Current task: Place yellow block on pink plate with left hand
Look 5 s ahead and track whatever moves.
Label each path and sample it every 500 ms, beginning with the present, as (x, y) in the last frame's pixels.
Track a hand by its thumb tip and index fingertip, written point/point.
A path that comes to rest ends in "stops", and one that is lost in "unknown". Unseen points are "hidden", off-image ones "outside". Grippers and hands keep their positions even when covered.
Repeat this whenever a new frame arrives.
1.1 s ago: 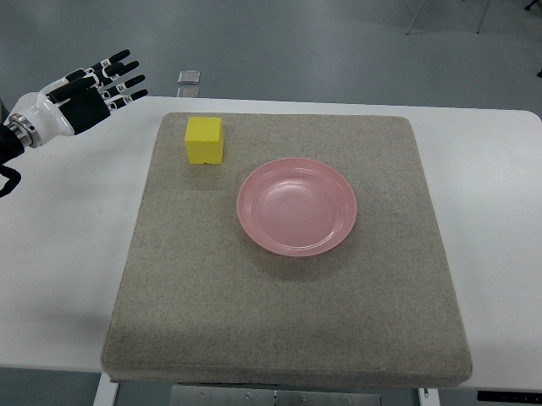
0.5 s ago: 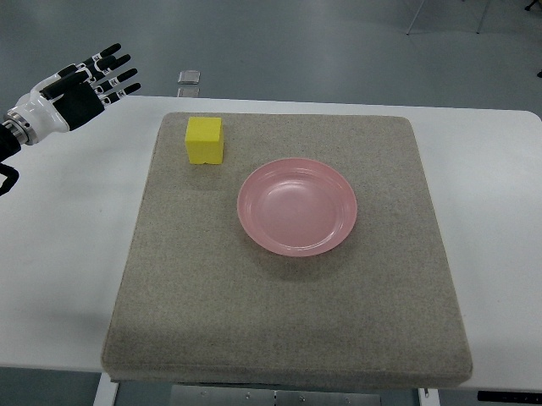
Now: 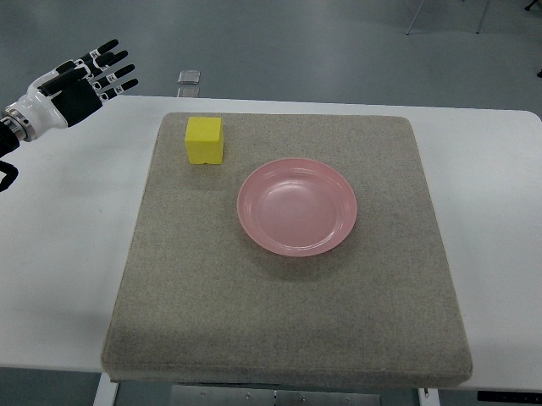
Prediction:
yellow block: (204, 140) (204, 140) (204, 140) (204, 140) (204, 140) (204, 140) (204, 141) (204, 141) (199, 119) (259, 155) (275, 175)
black and white robot hand: (113, 55)/(116, 41) (129, 55)/(130, 33) (150, 91)/(155, 46) (169, 122)/(184, 67) (178, 135)/(197, 82) (188, 149)/(210, 97) (195, 157)/(216, 110) (198, 157)/(212, 120) (194, 133)/(205, 97) (248, 171)/(273, 133) (258, 177)/(290, 130)

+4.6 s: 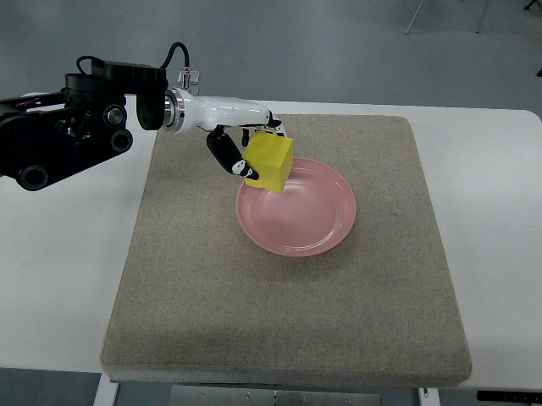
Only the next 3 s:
yellow block: (269, 162) (276, 177) (284, 193) (288, 203) stops
black and white robot hand: (257, 178)/(285, 140) (258, 177)/(291, 129) (258, 176)/(297, 118) (249, 146)/(279, 87) (224, 72)/(224, 25) (204, 63)/(207, 33) (184, 55)/(191, 42)

